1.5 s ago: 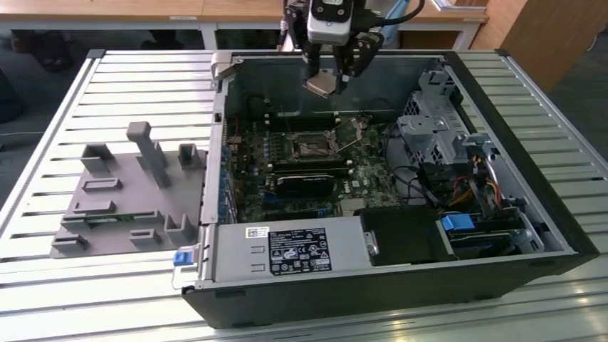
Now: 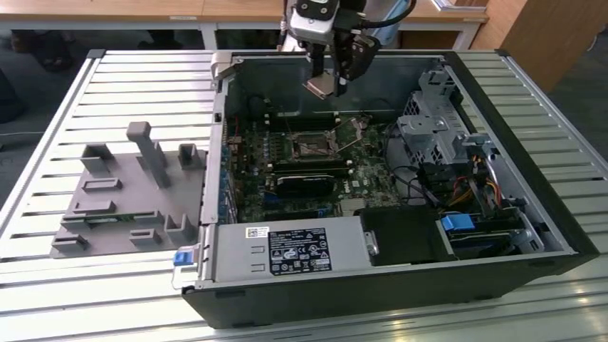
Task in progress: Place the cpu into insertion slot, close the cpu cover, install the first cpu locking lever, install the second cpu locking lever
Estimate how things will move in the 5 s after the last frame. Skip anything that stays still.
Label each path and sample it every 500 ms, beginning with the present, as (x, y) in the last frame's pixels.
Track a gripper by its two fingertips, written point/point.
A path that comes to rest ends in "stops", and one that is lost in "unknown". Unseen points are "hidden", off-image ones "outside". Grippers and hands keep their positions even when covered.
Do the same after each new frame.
square silver cpu chip: (322, 85) (322, 85) (322, 85) (322, 86) (322, 88) (322, 89) (322, 92) (322, 94) (322, 96) stops
gripper: (339, 96)/(319, 81) (338, 97)/(320, 81) (337, 98)/(321, 82) (336, 100)/(322, 82) (335, 102)/(324, 84) (333, 104)/(326, 85) (332, 106)/(326, 87) (331, 108)/(326, 89) (331, 112)/(326, 93) stops

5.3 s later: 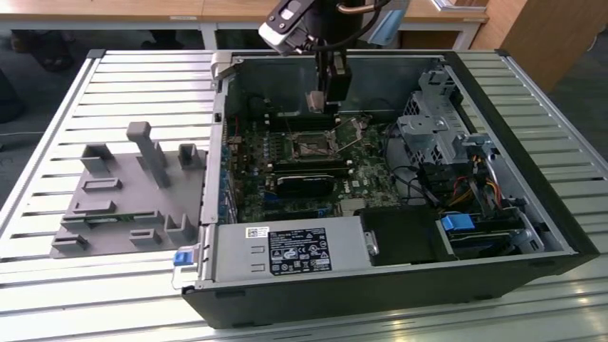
square silver cpu chip: (322, 101) (322, 102) (322, 102) (322, 104) (322, 105) (322, 107) (322, 108) (322, 109) stops
gripper: (330, 115)/(325, 97) (330, 116)/(325, 98) (330, 117)/(325, 99) (330, 119)/(326, 100) (330, 120)/(326, 102) (330, 122)/(326, 103) (330, 123)/(326, 104) (330, 124)/(325, 106) stops

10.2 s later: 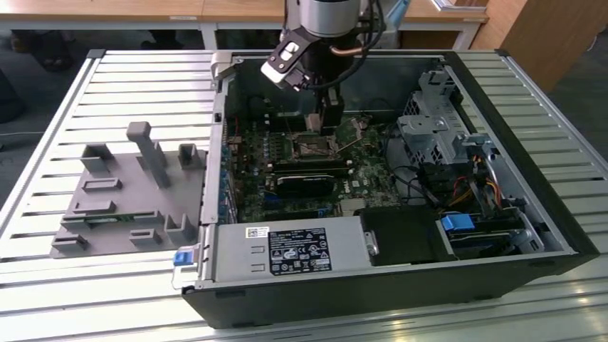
gripper: (327, 137)/(322, 118) (326, 138)/(322, 120) (325, 140)/(321, 123) (325, 142)/(321, 124) (324, 143)/(321, 125) (324, 144)/(320, 127) stops

